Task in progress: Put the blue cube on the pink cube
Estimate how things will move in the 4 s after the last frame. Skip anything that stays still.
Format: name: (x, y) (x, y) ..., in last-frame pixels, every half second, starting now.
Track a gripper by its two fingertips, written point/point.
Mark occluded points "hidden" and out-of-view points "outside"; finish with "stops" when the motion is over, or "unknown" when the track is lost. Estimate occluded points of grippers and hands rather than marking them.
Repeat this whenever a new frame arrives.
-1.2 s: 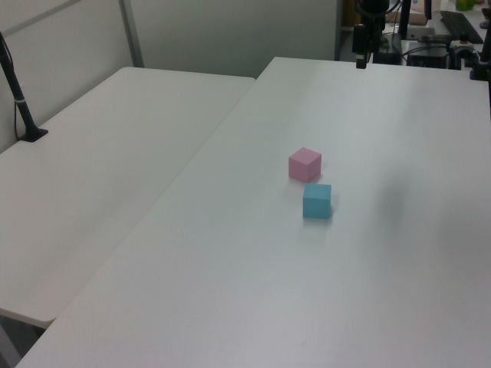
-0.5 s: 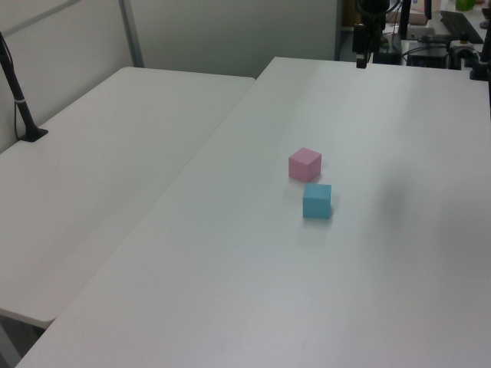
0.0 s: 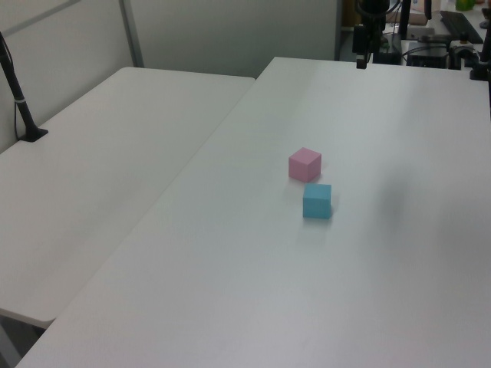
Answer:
blue cube: (317, 201) (317, 201) (317, 201) (317, 201) (317, 200) (316, 174) (315, 140) (310, 142) (308, 143)
gripper: (374, 54)/(362, 69) (362, 80)/(353, 97) (334, 142)/(331, 162) (324, 178)/(323, 200) (319, 195)/(316, 214) (320, 164)/(316, 176) (323, 132)/(317, 143) (312, 135)/(306, 145) (313, 134)/(303, 151)

